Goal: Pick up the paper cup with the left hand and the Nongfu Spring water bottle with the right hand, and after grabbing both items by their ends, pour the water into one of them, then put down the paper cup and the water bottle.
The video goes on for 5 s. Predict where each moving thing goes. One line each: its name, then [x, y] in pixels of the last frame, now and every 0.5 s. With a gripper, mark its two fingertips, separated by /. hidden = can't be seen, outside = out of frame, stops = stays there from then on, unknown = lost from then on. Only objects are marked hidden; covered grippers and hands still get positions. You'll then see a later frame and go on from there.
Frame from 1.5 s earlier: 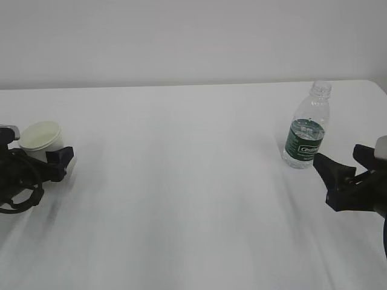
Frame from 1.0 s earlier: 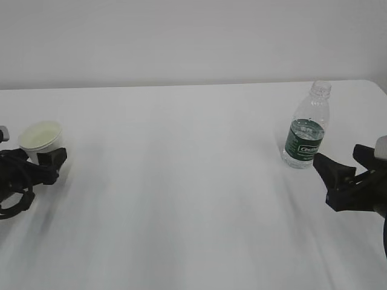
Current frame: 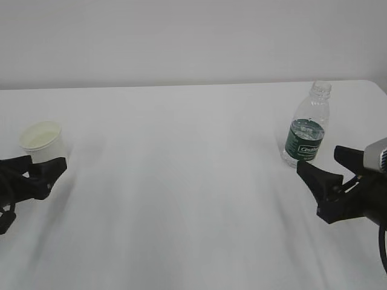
robot's left gripper: [33, 161]/[61, 163] [2, 104]/[33, 104] outside outside stops
robot's right gripper: [301, 167]/[333, 154] [308, 140]/[342, 132] [303, 97]/[338, 89] [324, 61]/[363, 52] [364, 16]/outside outside outside stops

